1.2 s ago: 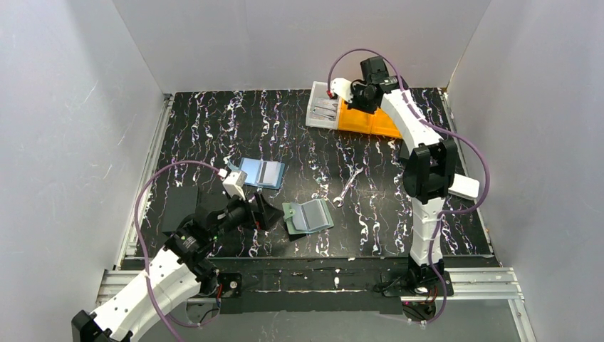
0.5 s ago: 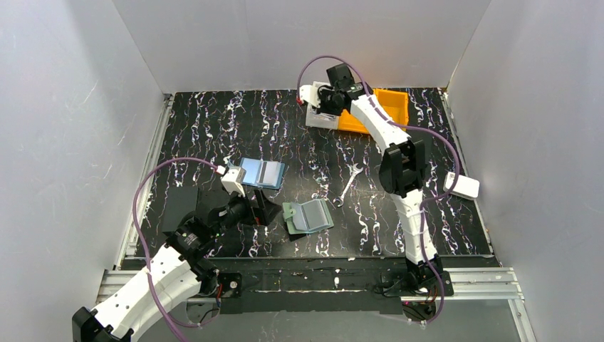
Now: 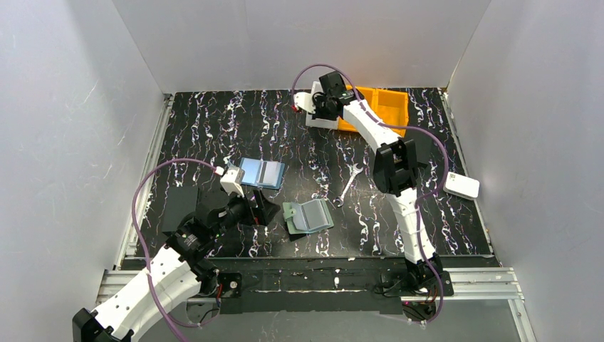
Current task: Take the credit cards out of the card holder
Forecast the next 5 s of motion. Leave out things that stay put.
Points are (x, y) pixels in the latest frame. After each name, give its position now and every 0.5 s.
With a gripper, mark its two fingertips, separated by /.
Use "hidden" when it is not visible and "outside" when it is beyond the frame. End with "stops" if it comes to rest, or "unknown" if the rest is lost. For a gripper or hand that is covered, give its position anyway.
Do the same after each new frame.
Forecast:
robot's left gripper: (256, 203)/(279, 206) (255, 203)/(279, 206) (261, 202)/(282, 204) (280, 204)/(300, 202) (303, 214)/(325, 216) (298, 219)/(314, 218) (301, 223)/(309, 221) (297, 228)/(304, 226) (300, 228)/(307, 226) (299, 229)/(312, 226) (302, 229)/(317, 226)
robot's right gripper: (325, 114)/(325, 114) (327, 107)/(328, 102) (320, 102)/(324, 92) (340, 169)/(344, 158) (353, 187)/(360, 179) (336, 193)/(341, 189) (323, 205)/(326, 203) (317, 212)/(320, 211) (315, 214)/(319, 213) (312, 216)/(316, 215) (306, 214)/(309, 214)

